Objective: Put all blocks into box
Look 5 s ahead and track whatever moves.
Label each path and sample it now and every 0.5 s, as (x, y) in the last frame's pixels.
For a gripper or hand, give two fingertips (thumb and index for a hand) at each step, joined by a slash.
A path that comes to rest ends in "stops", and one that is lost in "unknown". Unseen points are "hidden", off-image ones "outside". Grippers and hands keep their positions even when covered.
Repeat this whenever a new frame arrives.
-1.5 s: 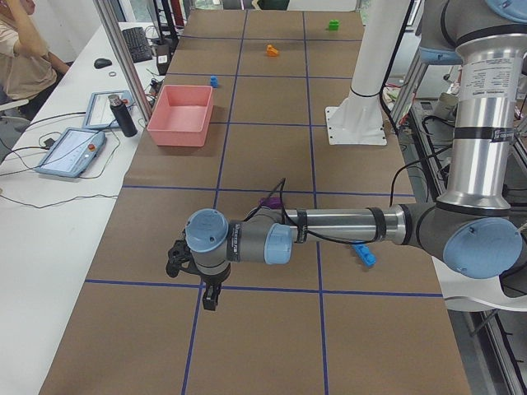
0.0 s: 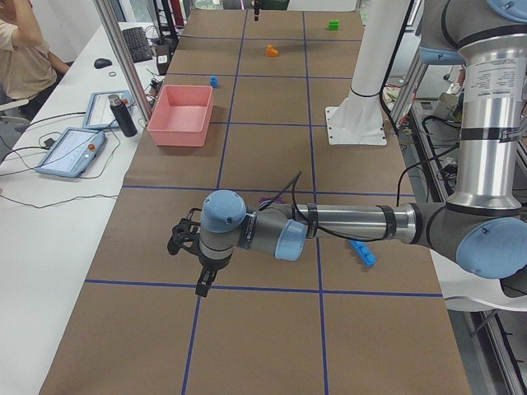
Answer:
orange block: (272, 51) (272, 51) (272, 51) (272, 51) (266, 50) (251, 51) (220, 59) (194, 71) (192, 98) (190, 110) (188, 109)
robot's left gripper: (204, 290)/(216, 261) (203, 290)/(216, 261) (203, 291)/(216, 262) (203, 291)/(216, 262) (201, 289)/(214, 260) (205, 280)/(218, 251) (205, 277)/(218, 248) (203, 275)/(216, 246) (202, 272)/(215, 244) (198, 262)/(213, 235) (207, 239)/(215, 213)
robot's right gripper: (257, 28)/(257, 22) (265, 45)/(265, 38) (269, 54)/(269, 46) (270, 56)/(271, 51) (269, 54)/(269, 51) (249, 50)/(250, 48) (218, 54)/(220, 51) (190, 71)/(192, 68) (186, 92)/(188, 88) (184, 95)/(190, 84) (185, 80)/(191, 69)

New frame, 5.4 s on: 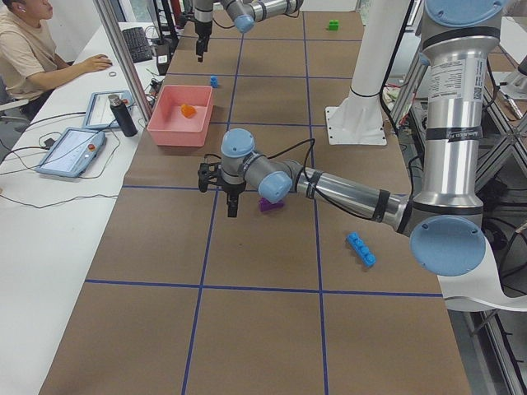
purple block: (271, 203) (271, 203) (271, 203) (271, 203) (271, 203) (271, 203) (261, 193) (225, 158) (190, 124) (176, 113) (180, 122)
robot's left gripper: (231, 215)/(232, 192) (255, 203)/(251, 183) (266, 203)/(262, 185) (268, 208)/(264, 191) (269, 207)/(267, 196) (270, 207)/(268, 198) (267, 198)/(266, 191) (230, 151)/(230, 145) (187, 119)/(187, 113) (173, 115)/(173, 110) (184, 116)/(186, 105)
robot's right gripper: (201, 63)/(205, 53) (220, 48)/(221, 39) (222, 48)/(223, 39) (222, 48)/(223, 39) (222, 49)/(224, 40) (222, 49)/(224, 40) (222, 50)/(224, 41) (222, 52)/(223, 43) (222, 53)/(224, 44) (221, 54)/(223, 45) (218, 58)/(220, 49)

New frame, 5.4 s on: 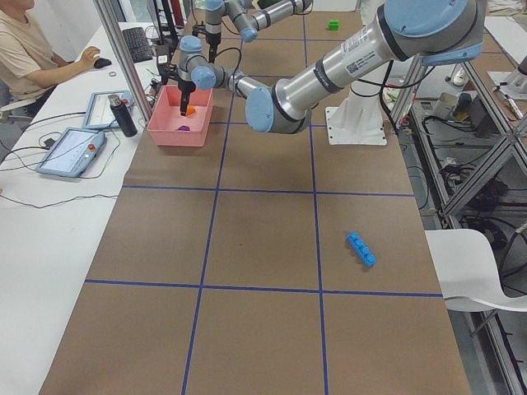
robot's left gripper: (183, 116)/(186, 103) (183, 117)/(187, 103) (184, 119)/(187, 106) (186, 123)/(190, 109) (179, 141)/(188, 126) (174, 156)/(185, 140) (176, 159)/(186, 143) (186, 167)/(197, 150) (217, 191)/(226, 172) (265, 222)/(275, 203) (304, 243)/(317, 225)
robot's right gripper: (212, 68)/(214, 58) (211, 85)/(213, 76) (213, 87)/(215, 81) (205, 80)/(207, 77) (188, 73)/(191, 71) (183, 94)/(187, 91) (187, 105)/(193, 99) (185, 98)/(194, 88) (200, 75)/(205, 64) (224, 56)/(226, 46) (235, 48)/(236, 38)

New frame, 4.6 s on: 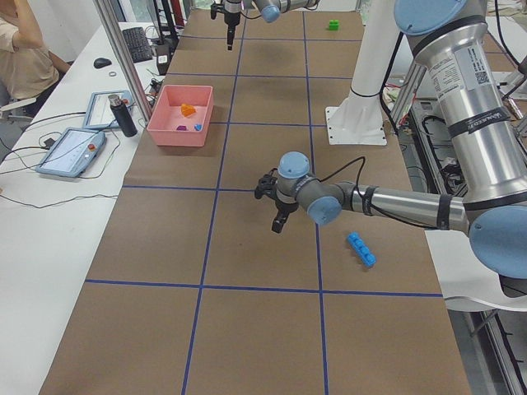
long blue block: (361, 249) (361, 249) (361, 249) (361, 249) (361, 249) (342, 223) (322, 194) (299, 165) (259, 135) (212, 107) (196, 106)
hand on the left: outside outside outside outside (67, 37)/(72, 42) (71, 45)/(76, 50) (77, 54)/(81, 58) (81, 61)/(85, 65) (81, 60)/(85, 64) (87, 51)/(87, 58) outside
robot's left gripper: (277, 230)/(288, 211) (312, 244)/(326, 228) (339, 241)/(356, 227) (349, 249)/(366, 237) (352, 251)/(365, 242) (355, 244)/(361, 239) (345, 212)/(349, 206) (295, 171)/(297, 164) (245, 133)/(246, 126) (199, 107)/(199, 101) (180, 104)/(179, 99)

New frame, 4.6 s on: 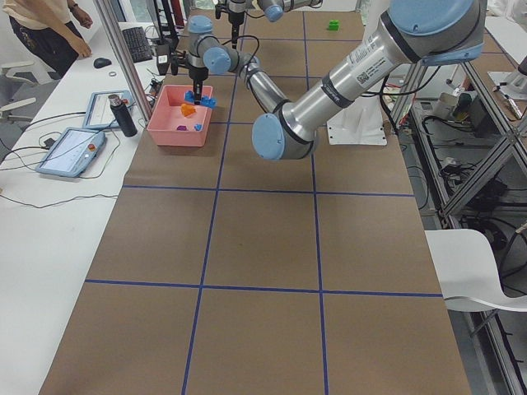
long blue block: (200, 100) (195, 108) (189, 116) hidden hidden hidden hidden (189, 118) stops
robot's left gripper: (192, 104)/(192, 98) (180, 104)/(178, 99) (187, 104)/(184, 90) (189, 111)/(192, 97) (173, 145)/(185, 131) (156, 193)/(173, 177) (165, 229)/(183, 211) stops
robot's right gripper: (234, 50)/(235, 41) (233, 51)/(234, 41) (233, 51)/(234, 41) (240, 47)/(241, 37) (260, 34)/(259, 24) (283, 26)/(282, 18) (309, 21)/(307, 14) (326, 20)/(325, 13) (332, 22)/(330, 16) (328, 24)/(326, 19) (328, 26)/(326, 21)

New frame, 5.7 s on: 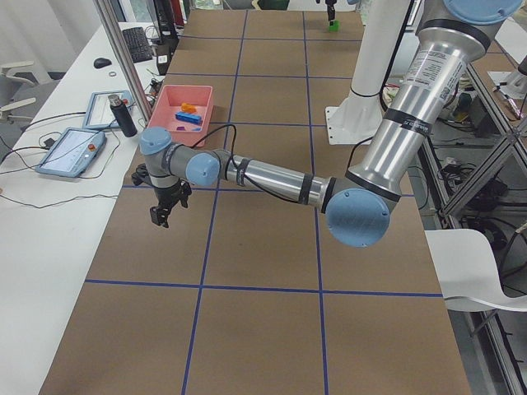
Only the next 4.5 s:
green block: (333, 25) (332, 24) (331, 23) (323, 22) (300, 22) (266, 26) (231, 30) (205, 52) (186, 80) (196, 108)
robot's left gripper: (167, 226)/(184, 208) (166, 226)/(184, 208) (166, 223)/(184, 205) (173, 223)/(190, 204) (179, 223)/(195, 204) (179, 222)/(195, 203) (179, 219)/(194, 200) (181, 217)/(194, 197) stops
robot's right gripper: (331, 27)/(329, 23) (330, 27)/(329, 25) (330, 26)/(328, 24) (322, 23)/(320, 21) (290, 17)/(289, 15) (255, 10)/(255, 7) (222, 28)/(223, 25) (196, 58)/(198, 55) (180, 80)/(184, 77) (183, 90)/(188, 83)

